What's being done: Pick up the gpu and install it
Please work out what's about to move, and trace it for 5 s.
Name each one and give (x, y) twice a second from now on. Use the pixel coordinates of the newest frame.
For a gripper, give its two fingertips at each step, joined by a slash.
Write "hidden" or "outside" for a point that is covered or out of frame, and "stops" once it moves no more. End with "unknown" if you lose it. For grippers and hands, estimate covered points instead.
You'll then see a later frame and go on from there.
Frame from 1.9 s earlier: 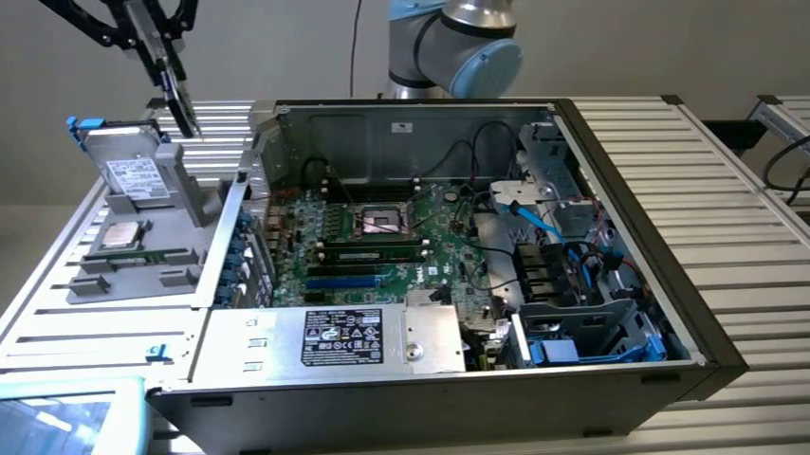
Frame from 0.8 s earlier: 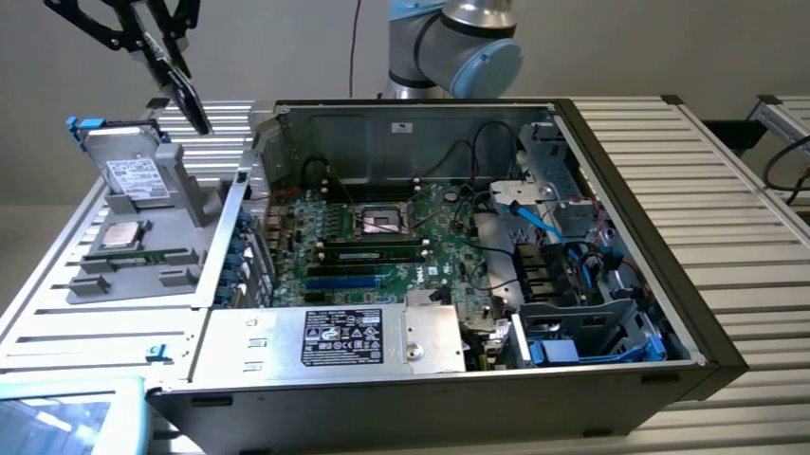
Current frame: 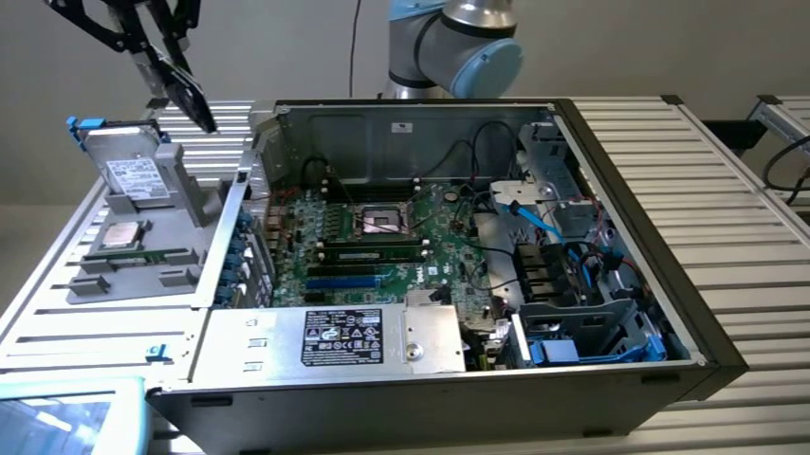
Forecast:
green graphics card with black cooler: (172, 83) (171, 84) (169, 84) (167, 85) (164, 85) (162, 85) (158, 83) (153, 80) (149, 78) stops
gripper: (183, 78)/(166, 84) (182, 78)/(166, 85) (180, 78)/(165, 85) (178, 79)/(164, 86) (177, 81)/(163, 88) (175, 83)/(162, 90) (171, 83)/(159, 90) (168, 75)/(155, 82) stops

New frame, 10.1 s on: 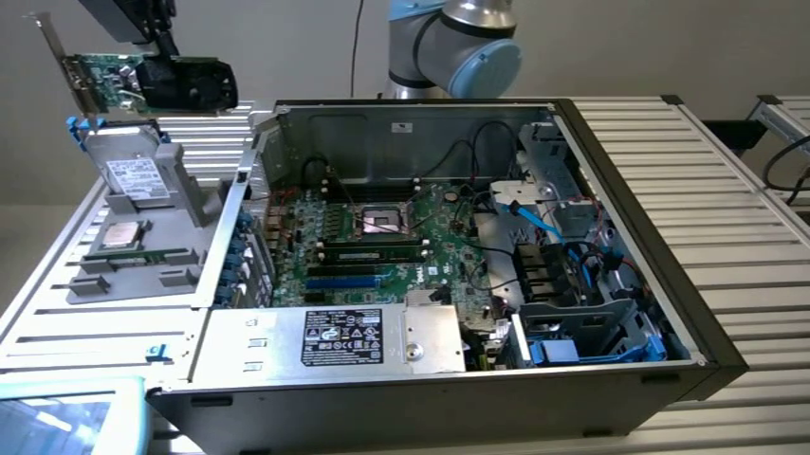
green graphics card with black cooler: (152, 82) (168, 83) (184, 84) (203, 85) (225, 83) (247, 83) (269, 83) (290, 83) (310, 82) stops
gripper: (172, 72)/(166, 79) (184, 72)/(179, 79) (201, 73)/(197, 80) (223, 72)/(219, 79) (245, 72)/(242, 79) (267, 71)/(264, 78) (287, 71)/(286, 78) (307, 70)/(306, 77) (327, 70)/(327, 77) stops

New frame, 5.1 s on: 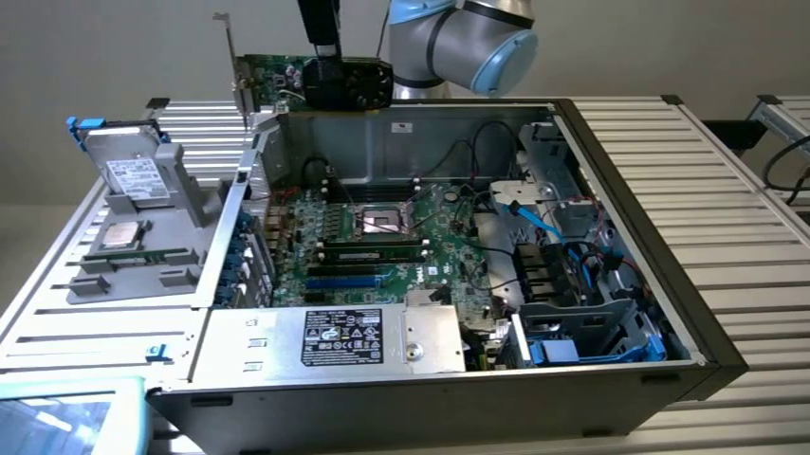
green graphics card with black cooler: (315, 82) (317, 83) (320, 85) (327, 90) (331, 97) (332, 106) (333, 113) (334, 121) (333, 130) stops
gripper: (331, 70)/(331, 77) (332, 70)/(331, 77) (338, 70)/(338, 77) (346, 72)/(346, 78) (346, 81)/(346, 87) (346, 90)/(346, 97) (347, 99)/(347, 106) (348, 107)/(348, 114) (346, 114)/(347, 121) (346, 123)/(346, 131) (345, 123)/(346, 131)

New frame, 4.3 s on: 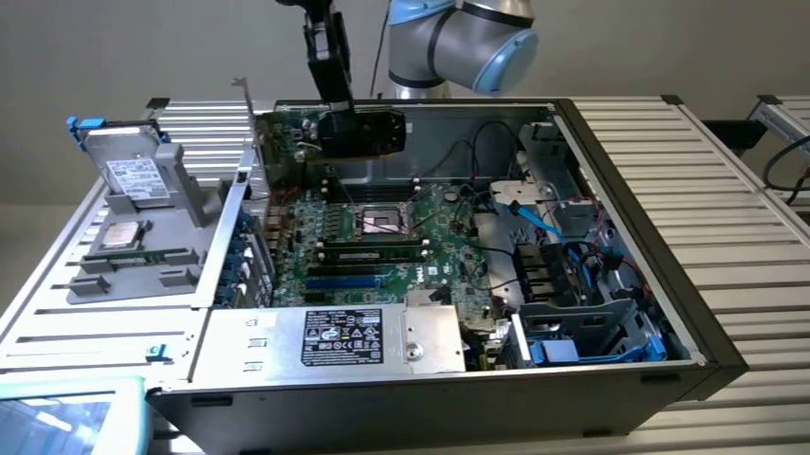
green graphics card with black cooler: (332, 135) (332, 136) (332, 137) (332, 138) (332, 143) (333, 154) (333, 166) (334, 177) (335, 185) (336, 192) (337, 197)
gripper: (346, 120)/(346, 128) (345, 123)/(345, 131) (345, 123)/(346, 131) (346, 123)/(346, 131) (346, 129)/(346, 138) (347, 141)/(347, 150) (347, 154)/(347, 163) (348, 164)/(348, 174) (349, 173)/(349, 183) (350, 181)/(350, 191) (351, 182)/(350, 192)

